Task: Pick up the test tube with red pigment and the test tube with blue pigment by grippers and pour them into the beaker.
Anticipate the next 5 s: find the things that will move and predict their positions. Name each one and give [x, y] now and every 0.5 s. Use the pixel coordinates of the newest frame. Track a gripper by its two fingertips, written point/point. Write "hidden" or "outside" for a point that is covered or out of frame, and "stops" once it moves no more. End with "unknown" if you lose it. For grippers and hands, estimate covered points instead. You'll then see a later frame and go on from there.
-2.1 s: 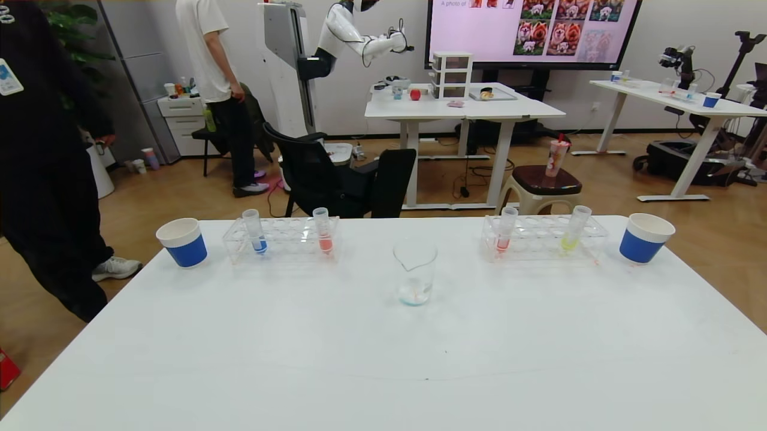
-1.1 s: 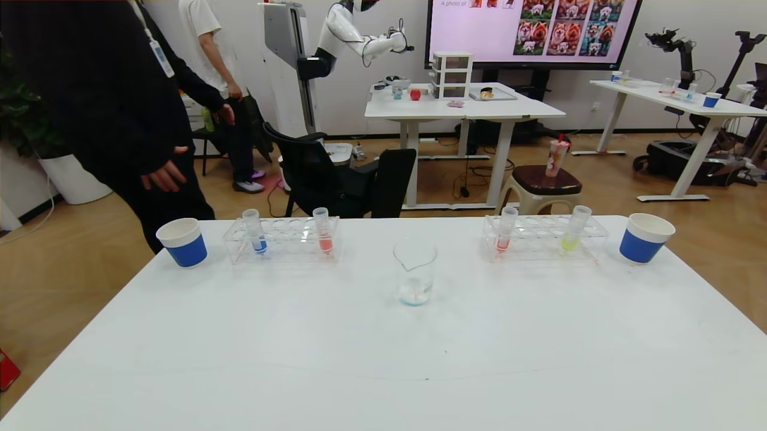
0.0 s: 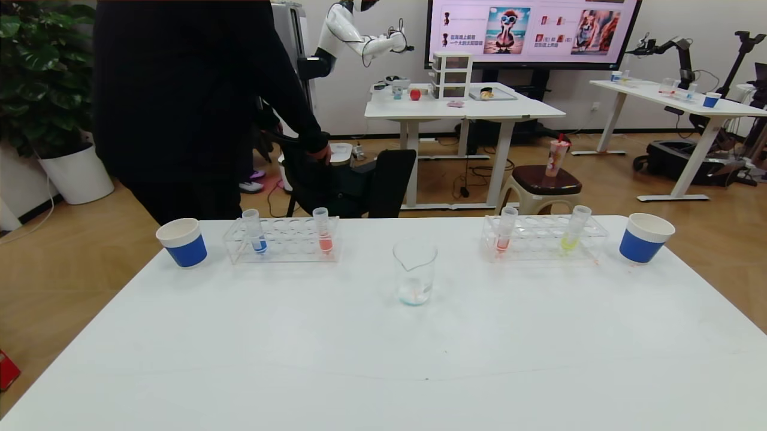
test tube with red pigment: [506, 231] [506, 231] [506, 231] [506, 231] [506, 231] [506, 231] [506, 231] [506, 230] [508, 227] [511, 218] [504, 193]
robot's right gripper: outside [723, 251]/outside [594, 207]/[649, 205] [546, 215]/[599, 215] [519, 214]/[568, 214] [501, 215]/[546, 214] [491, 208]/[534, 206] [489, 209]/[532, 208] [504, 207]/[516, 206] [509, 195]/[520, 195] [510, 164]/[523, 163]

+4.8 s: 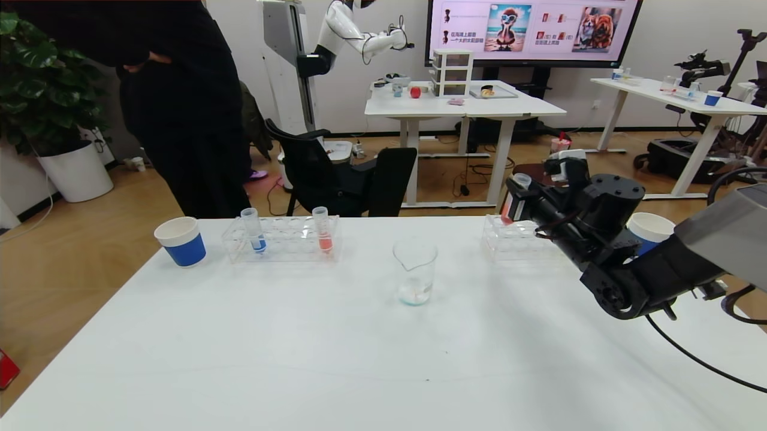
test tube with red pigment: [514, 199] [488, 186] [440, 192] [434, 198] [428, 204] [429, 204] [426, 203] [426, 205] [425, 207] [422, 207] [419, 208]
robot's right gripper: [511, 176]/[524, 175] [485, 159]/[498, 156] [429, 174]/[441, 164] [417, 185]/[426, 172] [413, 200]/[421, 186] [417, 202]/[423, 188] [414, 203]/[420, 189] [412, 211]/[417, 197] [412, 213]/[416, 201] [409, 216]/[412, 205] [404, 218]/[406, 207]

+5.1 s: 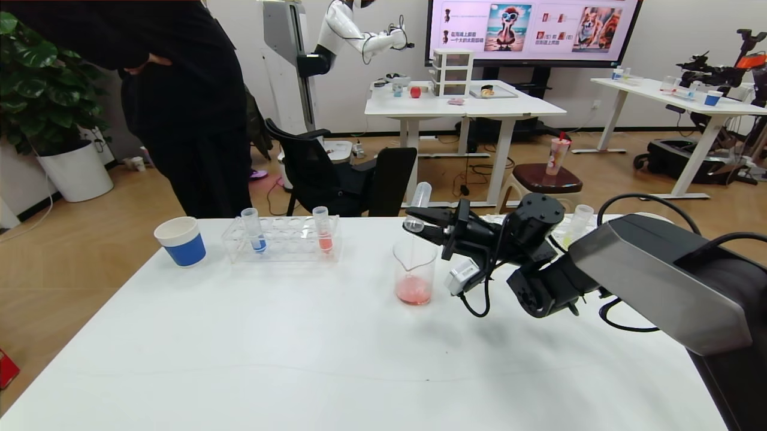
test tube with red pigment: [418, 208] [424, 196] [458, 203] [495, 211] [531, 210] [569, 199] [630, 181] [653, 186] [662, 200] [663, 214] [651, 226]
robot's right gripper: [404, 218]/[406, 208] [408, 206]/[413, 192] [450, 168]/[461, 156] [491, 168]/[506, 164] [527, 184]/[542, 181] [560, 176]/[576, 173] [617, 156]/[633, 155] [678, 140]/[695, 141] [677, 166]/[693, 167] [666, 186]/[680, 188] [661, 192]/[678, 194]

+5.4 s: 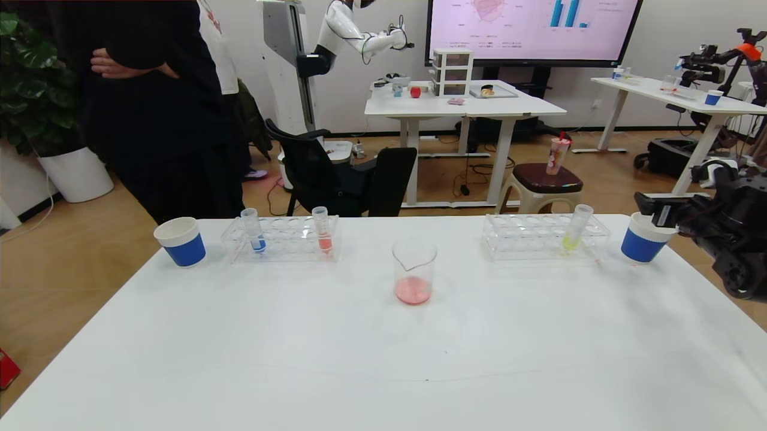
robot's left gripper: outside outside outside outside outside outside outside outside outside outside/[13, 397] [50, 211]/[138, 215]
robot's right gripper: [640, 189]/[694, 194] [614, 152]/[668, 155] [626, 127]/[690, 127] outside outside outside outside stops

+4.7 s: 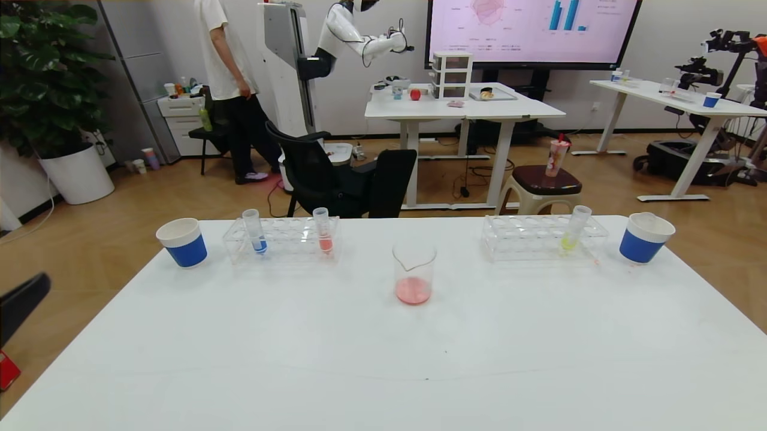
test tube with blue pigment: [255, 232] [255, 232] [255, 232] [255, 232] [255, 232] [255, 231] [253, 225] [254, 202] [304, 184] [375, 175] [395, 198]
robot's left gripper: outside/[56, 292] [117, 197]/[191, 199] [188, 219]/[243, 218] [218, 228]/[266, 228] [229, 220]/[274, 219] [248, 218]/[260, 218] [247, 213]/[259, 213] [240, 187]/[253, 187] [295, 148]/[309, 150] [375, 152]/[388, 157] [405, 176]/[415, 187]

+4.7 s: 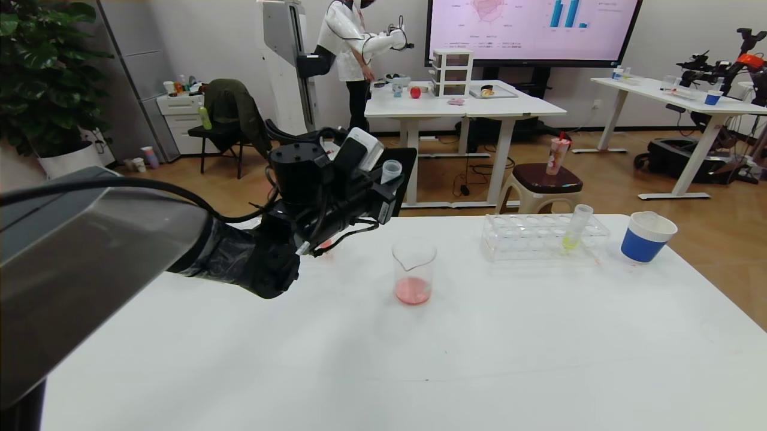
test tube with blue pigment: [387, 190] [398, 201] [404, 199] [406, 199] [403, 203] [403, 209] [401, 209] [401, 208] [403, 207] [405, 201] [382, 196]
robot's left gripper: [390, 167]/[402, 174] [409, 180]/[419, 191] [418, 179]/[424, 194] [419, 193]/[422, 207] [416, 198]/[418, 212] [416, 207]/[418, 220] [414, 208]/[415, 220] [414, 210]/[414, 221] [416, 216]/[415, 226] [420, 203]/[422, 216] [374, 153]/[387, 161]

